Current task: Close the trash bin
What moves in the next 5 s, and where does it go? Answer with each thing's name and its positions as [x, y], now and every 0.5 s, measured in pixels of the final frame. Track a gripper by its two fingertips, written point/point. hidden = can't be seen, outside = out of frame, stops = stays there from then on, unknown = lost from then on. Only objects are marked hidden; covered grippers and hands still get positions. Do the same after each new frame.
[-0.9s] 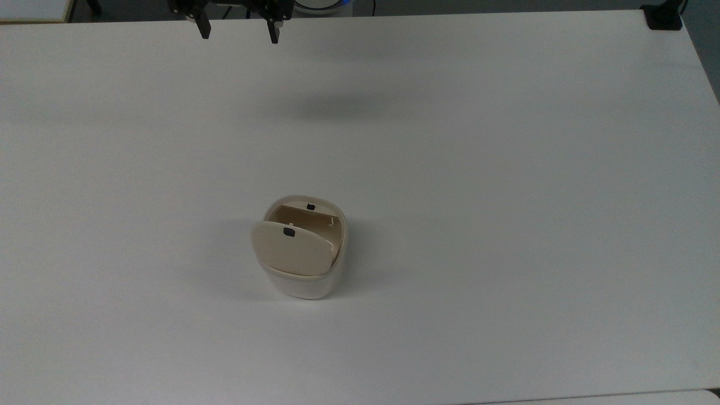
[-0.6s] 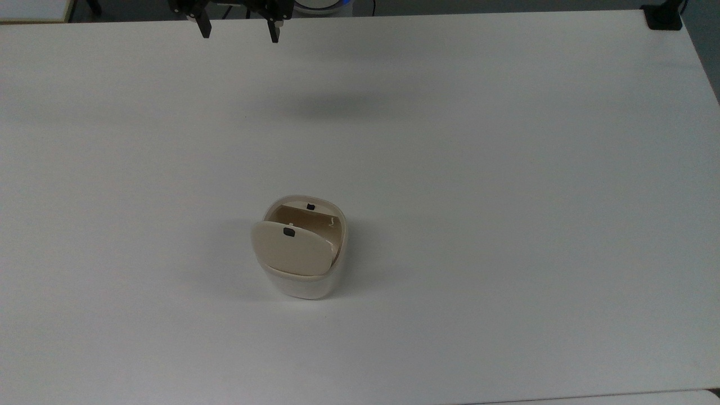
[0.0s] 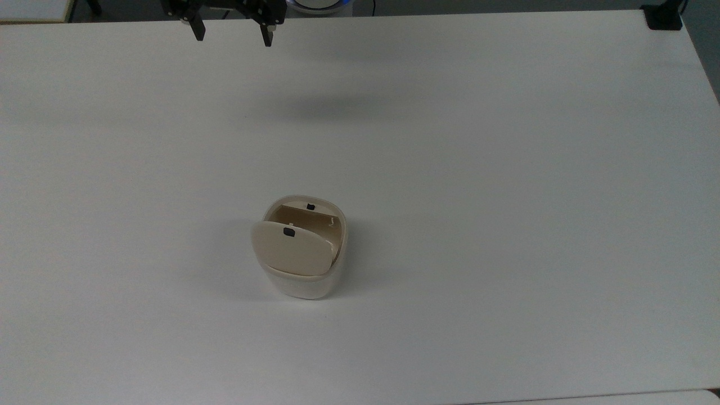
beige trash bin lid: [292, 249] [292, 249] [292, 249] [292, 249] [292, 249] [292, 249] [295, 241] [300, 237] stops
gripper: [207, 39]/[268, 44] [206, 47]/[268, 52] [207, 63]/[264, 68] [232, 149]/[242, 150] [238, 229]/[246, 230] [276, 261]/[283, 261] [290, 244]/[296, 245] [309, 232]/[315, 232] [316, 232]/[322, 232] [316, 232]/[322, 232] [269, 153]/[304, 156]

